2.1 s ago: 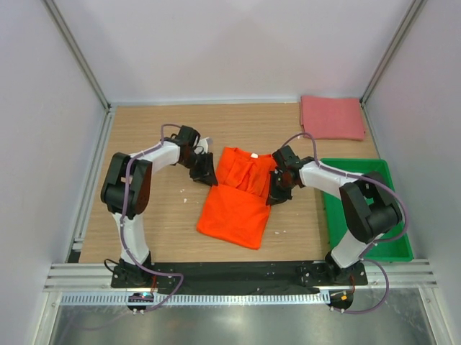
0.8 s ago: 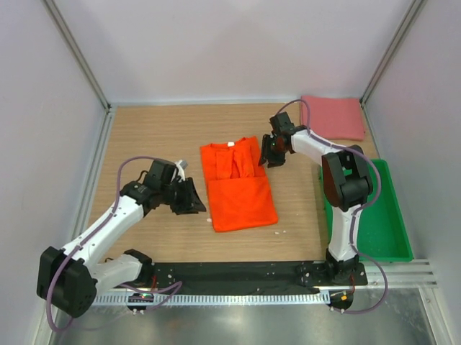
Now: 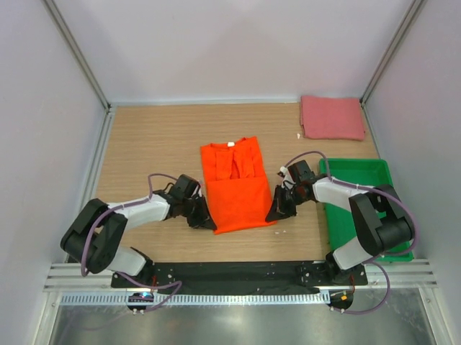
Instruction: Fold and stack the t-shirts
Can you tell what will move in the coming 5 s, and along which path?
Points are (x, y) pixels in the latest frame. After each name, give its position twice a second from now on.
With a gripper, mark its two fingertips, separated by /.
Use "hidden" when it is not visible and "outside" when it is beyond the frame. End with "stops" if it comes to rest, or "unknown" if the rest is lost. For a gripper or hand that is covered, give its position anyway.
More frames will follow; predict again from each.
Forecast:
robot's left gripper: (215, 227)/(216, 227) (210, 232)/(215, 229) (227, 197)/(229, 196) (218, 195)/(223, 193) (206, 215)/(217, 208) (212, 234)/(221, 223) (216, 239)/(221, 230) (217, 236)/(221, 227) (218, 233)/(219, 229) (218, 231)/(218, 228) (210, 228)/(210, 228)
robot's right gripper: (267, 219)/(267, 219) (271, 219)/(275, 221) (268, 187)/(269, 188) (268, 186)/(270, 187) (276, 198)/(288, 206) (281, 222)/(288, 228) (278, 221)/(284, 227) (277, 221)/(283, 228) (275, 222)/(281, 229) (273, 222)/(277, 227) (272, 232)/(272, 232)

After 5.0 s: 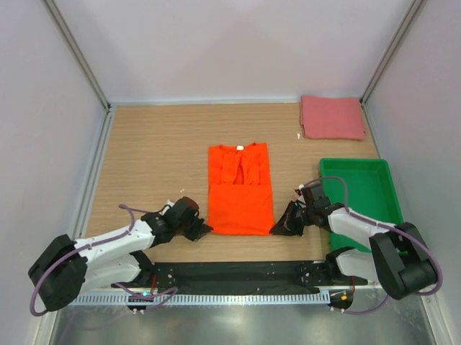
orange t-shirt: (240, 190) (233, 204) (228, 218) (228, 214) (227, 210) (227, 200) (226, 190) (228, 180) (228, 180) (228, 181) (226, 190)
robot's left gripper: (210, 228)/(210, 228) (201, 240)/(201, 240) (190, 250)/(190, 250) (188, 235)/(188, 235) (193, 201)/(193, 201) (199, 179)/(199, 179) (205, 163)/(205, 163) (202, 147)/(206, 144) (189, 159)/(201, 153) (199, 182)/(208, 178) (193, 171)/(205, 167)
robot's right gripper: (272, 232)/(272, 232) (265, 241)/(265, 241) (260, 262)/(260, 262) (253, 238)/(253, 238) (258, 209)/(258, 209) (258, 191)/(258, 191) (254, 175)/(254, 175) (259, 155)/(263, 160) (258, 159)/(273, 170) (246, 175)/(260, 181) (248, 186)/(265, 193)

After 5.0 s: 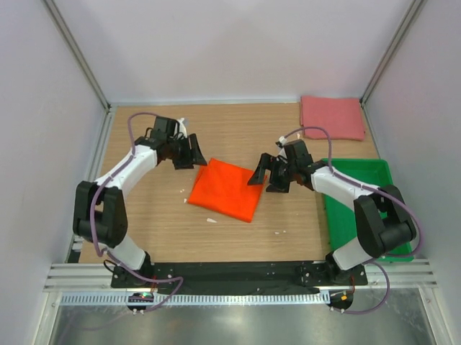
orange t-shirt: (226, 190) (226, 190) (226, 190) (226, 191) (223, 193) (223, 195) (228, 192) (235, 184) stops
robot's left gripper: (195, 166)/(206, 163) (207, 157)/(217, 155) (212, 159)/(221, 158) (216, 157)/(216, 157) (197, 166)/(197, 166) (193, 181)/(193, 181) (202, 166)/(202, 166) (193, 156)/(203, 153) (191, 187)/(204, 184) (204, 187)/(216, 184) (203, 196)/(215, 194)
robot's right gripper: (249, 183)/(266, 189) (257, 178)/(268, 181) (257, 178)/(266, 181) (259, 175)/(259, 175) (246, 173)/(246, 173) (249, 181)/(249, 181) (256, 175)/(257, 175) (253, 156)/(268, 161) (257, 171)/(275, 176) (258, 177)/(276, 182) (258, 180)/(276, 185)

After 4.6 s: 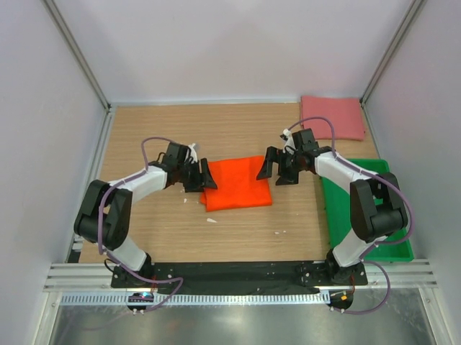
robot's left gripper: (205, 190)/(216, 187) (202, 196)/(215, 194) (205, 200)/(212, 198) (201, 199)/(212, 197) (200, 199)/(212, 198) (209, 197)/(211, 197) (207, 194)/(207, 194) (207, 201)/(207, 201) (203, 202)/(203, 202) (202, 201)/(202, 201) (199, 202)/(203, 200)
robot's right gripper: (258, 178)/(276, 183) (259, 183)/(277, 188) (259, 182)/(277, 187) (259, 182)/(277, 187) (260, 185)/(277, 190) (260, 184)/(277, 190) (262, 182)/(279, 188) (255, 164)/(271, 169) (249, 160)/(260, 163) (237, 171)/(245, 173) (242, 176)/(243, 176)

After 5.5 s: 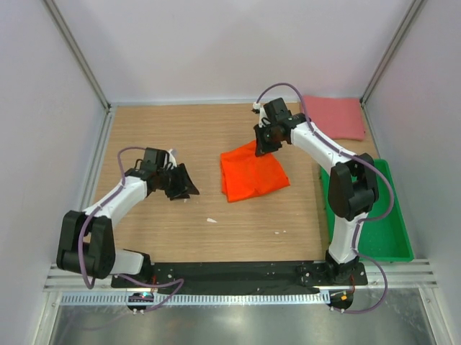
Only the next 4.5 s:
orange t-shirt: (252, 172) (288, 152) (313, 128) (320, 116) (322, 115) (324, 113) (326, 112) (330, 116) stops
robot's left gripper: (190, 196)/(198, 192) (188, 205)/(196, 202) (190, 208)/(197, 204) (190, 212)/(198, 208) (191, 212)/(198, 209) (191, 215)/(199, 211) (194, 214)/(201, 210) (196, 212)/(203, 208) (195, 210)/(202, 206) (190, 224)/(195, 217)
robot's right gripper: (258, 154)/(259, 154) (289, 129)/(290, 128) (314, 101)/(315, 101) (320, 97)/(321, 97) (328, 95)/(329, 94) (328, 96)/(329, 95) (336, 94)/(337, 93) (338, 103)/(357, 97) (333, 93)/(359, 93) (266, 185)/(286, 193)

